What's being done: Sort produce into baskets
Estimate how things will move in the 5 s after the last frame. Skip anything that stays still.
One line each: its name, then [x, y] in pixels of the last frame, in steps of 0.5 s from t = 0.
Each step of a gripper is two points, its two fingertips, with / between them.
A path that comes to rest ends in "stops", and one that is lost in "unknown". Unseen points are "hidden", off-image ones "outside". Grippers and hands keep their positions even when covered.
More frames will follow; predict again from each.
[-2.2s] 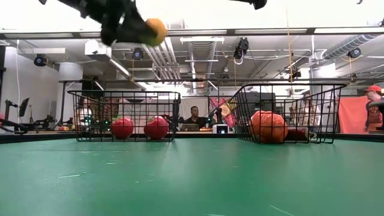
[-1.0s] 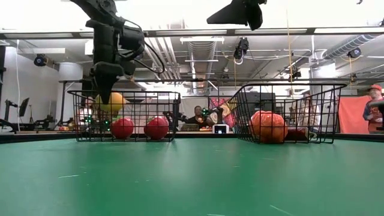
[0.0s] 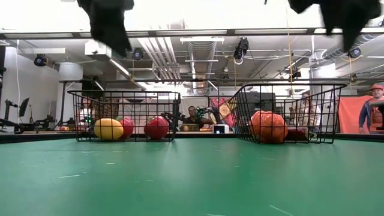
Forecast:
dark red apple: hidden hidden hidden hidden hidden [235, 47] [219, 44] [193, 39] [178, 38] [178, 43] [178, 44]
robot's left gripper: [126, 58]/[130, 52] [124, 11]/[126, 1] [125, 13]/[127, 6] [129, 22]/[132, 17] [133, 32]/[135, 29] [147, 48]/[139, 38] [168, 7]/outside [163, 27]/[159, 2] [167, 29]/[158, 8] [179, 37]/[175, 18] [179, 37]/[177, 23]
robot's right gripper: [330, 35]/[347, 50] outside outside outside outside [271, 60]/[278, 82] [197, 19]/[200, 33] [179, 46]/[185, 54] [175, 40]/[181, 49] [175, 45]/[181, 53] [175, 47]/[182, 58]

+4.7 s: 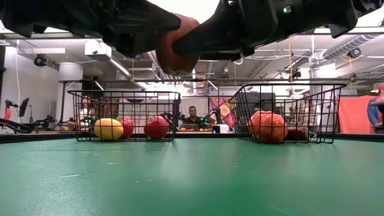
dark red apple: [178, 44] [178, 43] [176, 44] [157, 36] [145, 62] [134, 97] [128, 127] stops
robot's left gripper: [179, 41]/[177, 26] [179, 38]/[177, 24] [174, 40]/[178, 29] [156, 20]/[164, 14] [138, 67]/[142, 66] [137, 91]/[141, 92] [134, 86]/[140, 85] [138, 29]/[141, 15] outside [141, 2]/outside [141, 2]/outside
robot's right gripper: [175, 46]/[181, 54] [175, 47]/[184, 59] [178, 28]/[188, 47] [189, 19]/[201, 38] [195, 22]/[206, 40] [198, 36]/[210, 53] [212, 28]/[222, 49] [337, 22]/[323, 54] outside outside outside

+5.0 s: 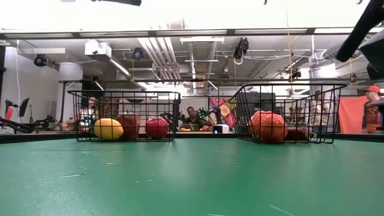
red bell pepper: hidden [373, 68] [245, 51] [262, 90] hidden hidden hidden hidden hidden hidden hidden
robot's left gripper: [141, 2]/outside [141, 3]/outside [141, 5]/outside [139, 10]/outside [111, 34]/outside outside outside outside outside outside outside
robot's right gripper: outside outside/[366, 77] [233, 49]/[243, 51] [251, 89]/[261, 86] [245, 93]/[258, 91] [231, 83]/[242, 85] [228, 75]/[237, 79] stops

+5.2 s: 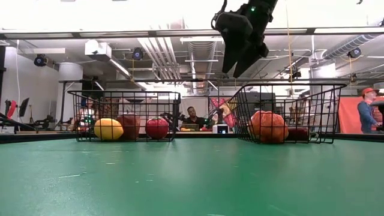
small red strawberry: hidden hidden hidden hidden hidden hidden [72, 22] [122, 55] [138, 90] [142, 121] [141, 135]
robot's left gripper: outside outside outside outside outside outside [86, 19]/[83, 21] [131, 66]/[132, 68] [135, 82]/[136, 83] [133, 81]/[135, 82] [116, 45]/[112, 33]
robot's right gripper: [225, 72]/[235, 77] [225, 70]/[235, 76] [225, 70]/[234, 76] [225, 70]/[234, 76] [225, 70]/[234, 75] [223, 69]/[232, 74] [223, 69]/[232, 74] [223, 69]/[230, 73] [220, 67]/[228, 72] [218, 66]/[227, 72] [206, 56]/[212, 65]

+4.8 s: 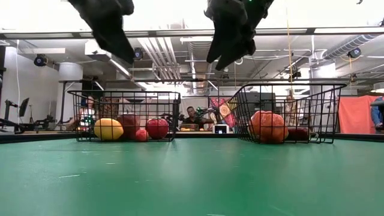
green lime: hidden hidden hidden hidden hidden hidden hidden [30, 70] [78, 64] [120, 77] [153, 112]
robot's left gripper: [134, 63]/[135, 58] [59, 11]/outside outside outside outside outside outside outside [102, 45]/[95, 49] [138, 68]/[137, 69] [138, 86]/[140, 87]
robot's right gripper: [209, 61]/[217, 69] [196, 20]/[198, 38] [208, 7]/[208, 31] [211, 2]/[210, 28] [211, 1]/[210, 29] [211, 1]/[210, 29] [210, 2]/[209, 30] [210, 3]/[209, 30] [208, 6]/[208, 31] [206, 10]/[207, 33] [205, 12]/[205, 35]

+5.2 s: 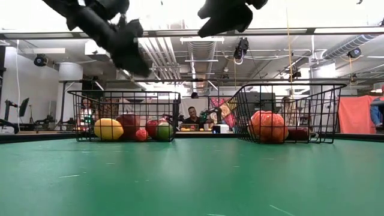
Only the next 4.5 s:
robot's left gripper: [146, 78]/[149, 74] [149, 32]/[147, 22] [115, 18]/[110, 8] [92, 23]/[86, 12] [102, 58]/[99, 50] [102, 66]/[102, 59] [103, 68]/[102, 62] stops
robot's right gripper: [201, 18]/[201, 36] [184, 30]/[182, 40] [241, 21]/[234, 32] outside/[275, 12] [319, 12]/[301, 25] [321, 13]/[303, 26] stops

